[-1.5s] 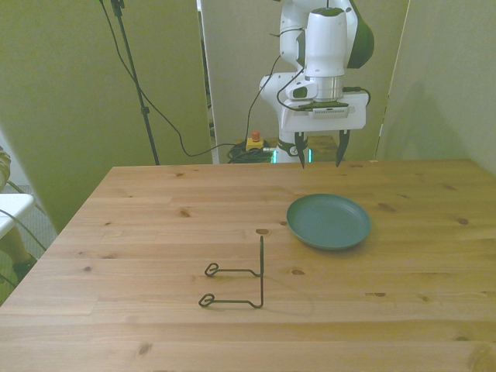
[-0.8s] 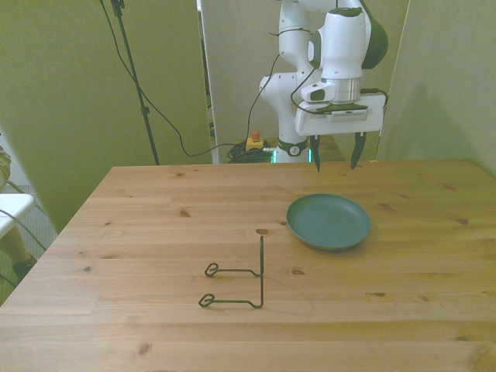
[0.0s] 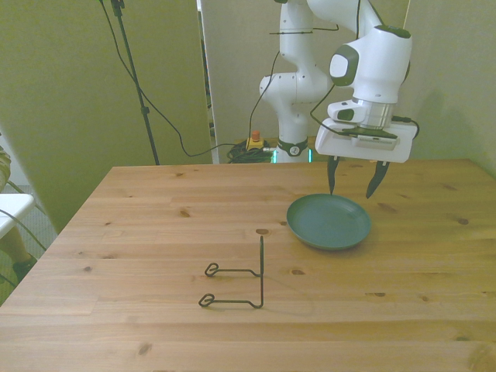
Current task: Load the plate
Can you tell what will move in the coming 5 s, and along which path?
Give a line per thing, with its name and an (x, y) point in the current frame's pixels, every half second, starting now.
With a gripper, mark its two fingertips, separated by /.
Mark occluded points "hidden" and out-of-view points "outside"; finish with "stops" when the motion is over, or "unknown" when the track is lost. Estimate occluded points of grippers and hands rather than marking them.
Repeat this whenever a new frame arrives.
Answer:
teal plate: (329, 222) (329, 222) (329, 222) (329, 222) (329, 222) (329, 222) (329, 221) (328, 220) (326, 217) (333, 196) (320, 166)
robot gripper: (331, 195)/(367, 198) (341, 205)/(376, 207) (351, 215)/(386, 217) (350, 222)/(384, 226) (349, 222)/(384, 228) (353, 224)/(377, 228) (359, 226)/(370, 226) (363, 226)/(367, 225) (365, 215)/(368, 214) (367, 177)/(371, 176) (350, 136)/(353, 135)

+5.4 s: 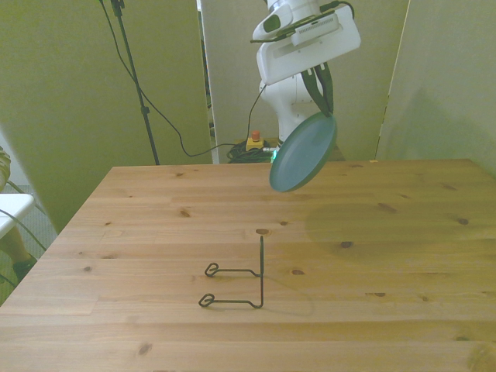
teal plate: (303, 152) (278, 143) (252, 136) (233, 137) (224, 142) (219, 146) (227, 167) (237, 189) (238, 202) (240, 219) (250, 243)
robot gripper: (328, 117)/(332, 115) (302, 106)/(305, 104) (273, 94)/(277, 92) (251, 91)/(255, 89) (241, 94)/(245, 91) (232, 95)/(236, 93) (241, 116)/(245, 113) (254, 136)/(258, 134) (255, 150)/(259, 147) (255, 166)/(259, 164) (262, 189)/(265, 187)

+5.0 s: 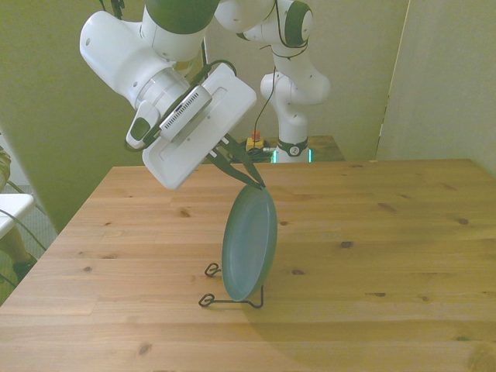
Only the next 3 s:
teal plate: (250, 243) (250, 250) (250, 252) (246, 255) (244, 256) stops
robot gripper: (262, 189)/(265, 187) (263, 198)/(267, 196) (263, 201)/(266, 198) (255, 205)/(258, 202) (255, 205)/(258, 203) (248, 192)/(265, 178) (241, 179)/(273, 153)

